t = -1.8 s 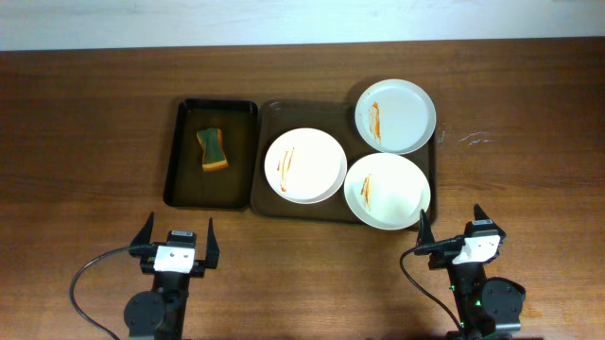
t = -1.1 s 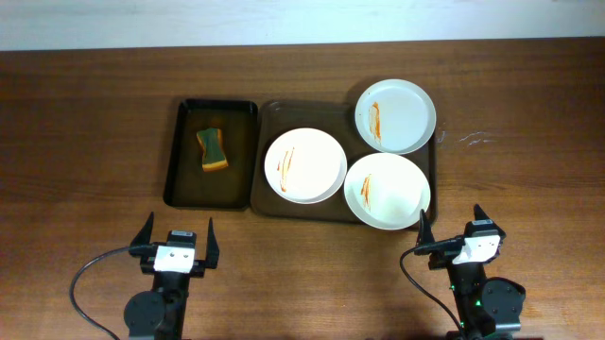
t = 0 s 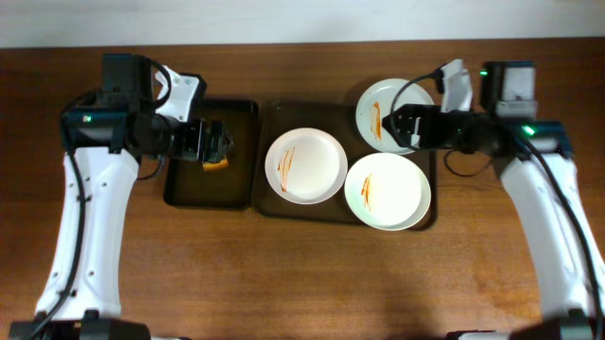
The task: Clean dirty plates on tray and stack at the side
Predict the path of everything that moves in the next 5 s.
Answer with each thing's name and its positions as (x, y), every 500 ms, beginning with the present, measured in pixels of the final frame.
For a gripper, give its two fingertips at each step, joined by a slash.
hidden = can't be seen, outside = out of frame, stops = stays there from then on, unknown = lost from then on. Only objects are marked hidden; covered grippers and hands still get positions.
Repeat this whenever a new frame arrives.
green and yellow sponge: (213, 149) (213, 149) (213, 149) (213, 149) (239, 144) (282, 136) (285, 134) (295, 144) (288, 158) (281, 172) (293, 161)
pale pink plate: (305, 166) (305, 166) (300, 150) (298, 147) (298, 145) (298, 145) (296, 147) (295, 145) (294, 148) stops
robot's left gripper: (182, 134)/(228, 141) (177, 132)/(221, 129) (177, 133)/(221, 130) (196, 138)/(221, 135) (219, 149)/(219, 149) (286, 136)/(286, 136) (291, 135)/(291, 135) (298, 145)/(298, 145) (289, 156)/(289, 156) (279, 174)/(279, 174) (274, 140)/(274, 140)
robot's right gripper: (387, 124)/(424, 123) (331, 146)/(350, 146) (336, 141)/(339, 142) (335, 152)/(335, 152) (335, 152)/(336, 152) (335, 152)/(335, 152) (332, 152)/(333, 152) (330, 151)/(330, 151) (326, 152)/(326, 152) stops

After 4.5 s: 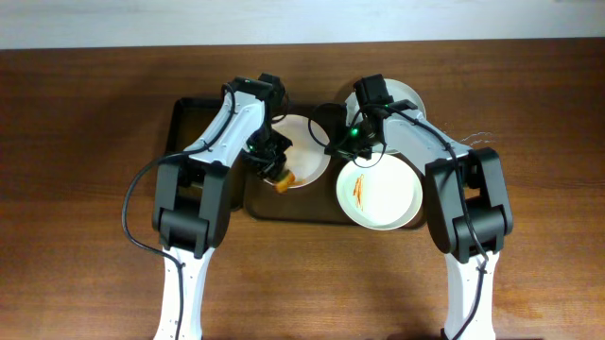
green and yellow sponge: (281, 172) (293, 161) (304, 149) (271, 145) (221, 94) (222, 95) (224, 96) (226, 97) (228, 97) stops
pale pink plate: (292, 151) (292, 149) (291, 147) (287, 148) (287, 151) (349, 133) (401, 144) (453, 155) (493, 165) (486, 166) (485, 166)
small black tray: (205, 153) (204, 153) (202, 153) (200, 153) (193, 154) stops
robot's left gripper: (279, 174)/(279, 174) (274, 140)/(274, 140) (305, 145)/(305, 145) (293, 139)/(293, 139) (218, 94)/(218, 94) (227, 93)/(227, 93) (228, 94)/(228, 94) (227, 96)/(227, 96) (235, 95)/(235, 95) stops
robot's right gripper: (326, 152)/(326, 152) (325, 151)/(325, 151) (325, 152)/(325, 152) (324, 152)/(325, 152) (317, 162)/(317, 162) (368, 121)/(368, 121) (358, 117)/(358, 117) (552, 155)/(553, 156) (524, 186)/(525, 187) (455, 169)/(475, 182) (413, 198)/(418, 199)

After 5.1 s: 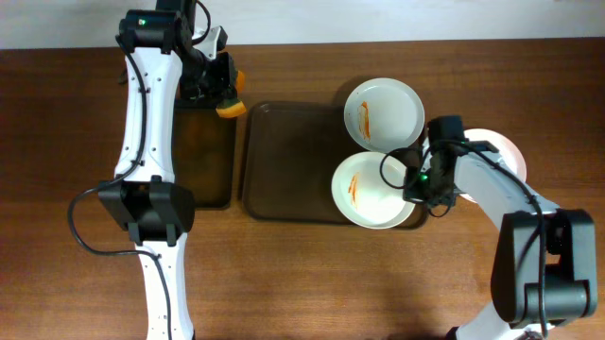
green and yellow sponge: (232, 96) (235, 97) (250, 117) (265, 138) (268, 135) (276, 170) (287, 174) (289, 182) (294, 194) (294, 188) (305, 162)
cream white plate: (374, 190) (320, 174) (310, 175) (299, 176) (297, 176) stops
robot's left gripper: (235, 95)/(235, 95) (238, 95)/(238, 95) (268, 107)/(268, 107) (271, 122)/(271, 122) (274, 130)/(274, 130) (277, 164)/(277, 164) (297, 168)/(297, 168) (287, 160)/(287, 160) (301, 197)/(301, 197) (286, 201)/(286, 201) (301, 149)/(301, 149)
robot's right gripper: (414, 199)/(414, 199) (362, 176)/(362, 176) (344, 174)/(351, 176) (335, 179)/(336, 179) stops

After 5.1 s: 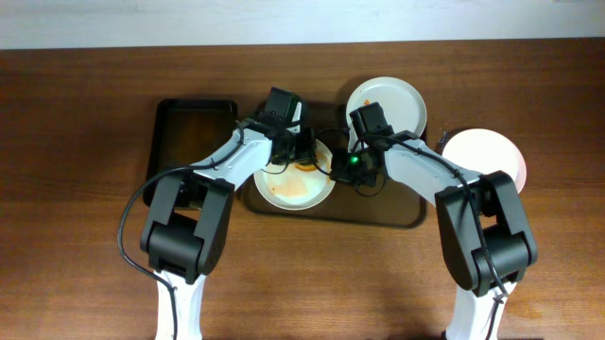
green and yellow sponge: (306, 159) (300, 174) (293, 189) (280, 182) (264, 167) (279, 155) (257, 142) (239, 128) (252, 114) (260, 111) (261, 109)
cream white plate: (294, 173) (296, 173) (298, 173) (298, 172) (296, 172) (296, 172) (300, 173) (309, 169) (349, 135) (439, 106) (423, 118)
robot's left gripper: (309, 152)/(309, 152) (274, 169)/(274, 169) (290, 197)/(290, 197) (292, 188)/(292, 188) (250, 175)/(250, 175) (285, 158)/(285, 158) (235, 137)/(235, 137) (242, 121)/(242, 121) (257, 114)/(257, 114) (265, 112)/(265, 112) (265, 109)/(265, 109)
robot's right gripper: (332, 177)/(333, 177) (332, 177)/(333, 177) (333, 177)/(333, 177) (334, 176)/(334, 176) (333, 176)/(334, 176) (333, 176)/(333, 177) (332, 173)/(332, 174) (349, 159)/(349, 159) (397, 138)/(397, 138) (488, 122)/(488, 123) (449, 134)/(449, 134)

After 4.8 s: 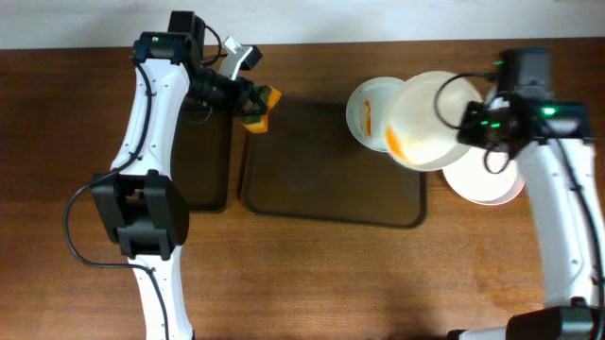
green and yellow sponge: (261, 109) (261, 109) (260, 109) (260, 109) (250, 109) (238, 109) (232, 111) (234, 113) (257, 117) (290, 124) (300, 131)
cream white plate: (436, 121) (397, 111) (473, 127) (485, 158) (483, 164) stops
pale blue plate: (387, 114) (387, 114) (387, 114) (387, 114) (372, 124) (353, 137) (337, 146) (333, 161) (325, 158) (325, 151) (325, 150)
robot's left gripper: (265, 109)/(265, 109) (265, 109)/(265, 109) (265, 110)/(265, 110) (264, 110)/(264, 110) (231, 97)/(231, 97) (227, 99)/(227, 99) (229, 105)/(229, 105) (232, 107)/(232, 107) (260, 110)/(260, 110) (298, 118)/(298, 118) (302, 133)/(302, 133)
robot's right gripper: (478, 131)/(478, 131) (421, 118)/(421, 118) (504, 129)/(504, 129) (515, 164)/(532, 177) (358, 132)/(373, 137) (322, 159)/(340, 160) (365, 135)/(374, 133) (352, 167)/(372, 170) (362, 158)/(363, 158) (361, 143)/(374, 148) (357, 149)/(358, 149)

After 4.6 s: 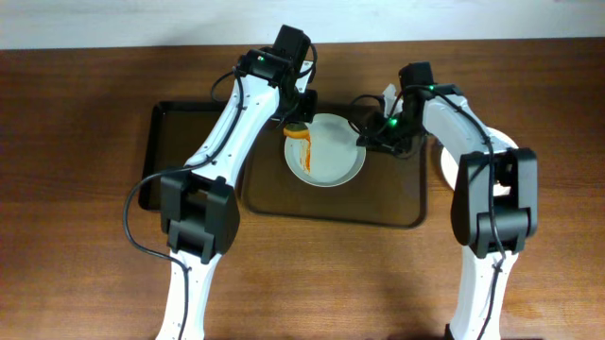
green and yellow sponge: (297, 126) (301, 132) (305, 139) (309, 141) (316, 141) (321, 144) (321, 153) (322, 162) (297, 140) (256, 98) (248, 90)
pale blue plate: (325, 150) (324, 150) (324, 149) (323, 149) (323, 149) (323, 149) (323, 148) (323, 148) (323, 148) (322, 150) (313, 149)
robot's left gripper: (302, 118)/(302, 118) (302, 142)/(302, 142) (316, 157)/(316, 157) (300, 165)/(300, 165) (324, 156)/(324, 156) (305, 163)/(305, 163) (296, 155)/(296, 155) (300, 150)/(300, 150) (276, 111)/(276, 111) (248, 79)/(248, 79) (247, 80)/(247, 80)
robot's right gripper: (358, 143)/(371, 148) (357, 149)/(358, 149) (358, 148)/(358, 148) (358, 148)/(358, 148) (358, 148)/(358, 148) (358, 148)/(358, 148) (358, 148)/(358, 148) (358, 148)/(358, 148) (358, 148)/(358, 148) (372, 128)/(380, 129) (350, 152)/(350, 152)

